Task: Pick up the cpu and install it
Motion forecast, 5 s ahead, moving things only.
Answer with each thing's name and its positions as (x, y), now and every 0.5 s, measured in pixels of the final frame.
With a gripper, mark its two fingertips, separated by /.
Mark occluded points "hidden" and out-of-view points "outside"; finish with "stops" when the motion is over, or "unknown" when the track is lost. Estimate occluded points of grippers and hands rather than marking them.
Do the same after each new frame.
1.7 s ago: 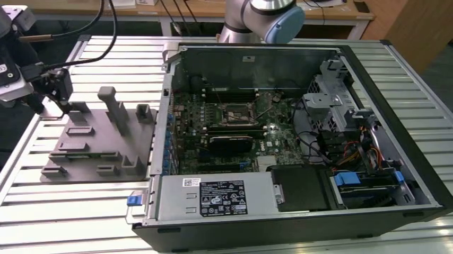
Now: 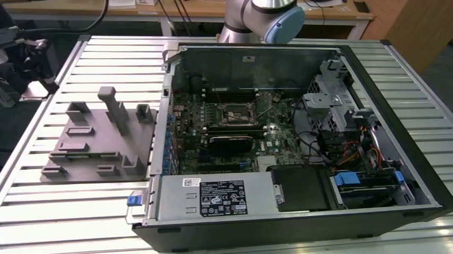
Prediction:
silver CPU chip: (36, 90) (30, 84) (25, 79) (21, 73) (19, 71) (22, 70) (31, 70) (41, 69) (50, 69) (62, 69) (75, 69)
gripper: (54, 91)/(29, 91) (49, 84)/(24, 84) (46, 78)/(20, 79) (42, 73)/(16, 74) (40, 70)/(13, 71) (40, 70)/(13, 70) (45, 70)/(19, 70) (55, 70)/(28, 70) (67, 70)/(41, 70) (81, 70)/(54, 70) (94, 69)/(68, 70)

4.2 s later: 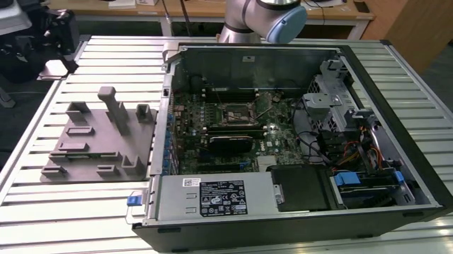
silver CPU chip: (54, 69) (67, 69) (80, 69) (94, 68) (107, 68) (121, 67) (134, 67) (147, 66) (157, 66) (167, 65) (178, 64)
gripper: (73, 70)/(47, 70) (86, 70)/(60, 70) (99, 69)/(73, 70) (111, 69)/(85, 69) (124, 69)/(98, 69) (135, 68)/(110, 69) (147, 68)/(122, 68) (159, 67)/(135, 68) (171, 67)/(146, 67) (181, 66)/(156, 66) (190, 66)/(166, 66)

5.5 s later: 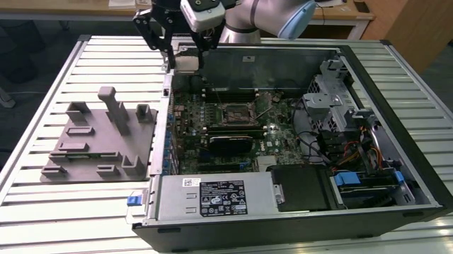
silver CPU chip: (186, 64) (194, 66) (201, 68) (209, 72) (215, 75) (219, 79) (223, 82) (226, 84) (229, 86) (231, 88) (234, 90)
gripper: (198, 66)/(174, 66) (205, 67)/(182, 67) (213, 70)/(190, 70) (220, 73)/(197, 73) (226, 77)/(203, 77) (230, 80)/(208, 80) (234, 82)/(212, 83) (237, 85)/(216, 85) (239, 87)/(218, 87) (241, 89)/(221, 89) (243, 90)/(223, 91)

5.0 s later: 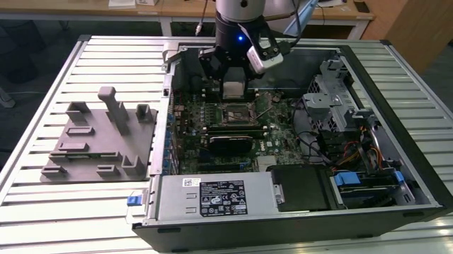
silver CPU chip: (234, 90) (236, 91) (239, 93) (241, 95) (243, 97) (243, 98) (243, 99) (243, 100) stops
gripper: (243, 90)/(223, 91) (245, 92)/(225, 92) (248, 93)/(228, 93) (251, 95)/(231, 95) (252, 97)/(233, 97) (253, 100)/(234, 99) (253, 100)/(234, 100) (254, 101)/(235, 101) (253, 103)/(235, 103) stops

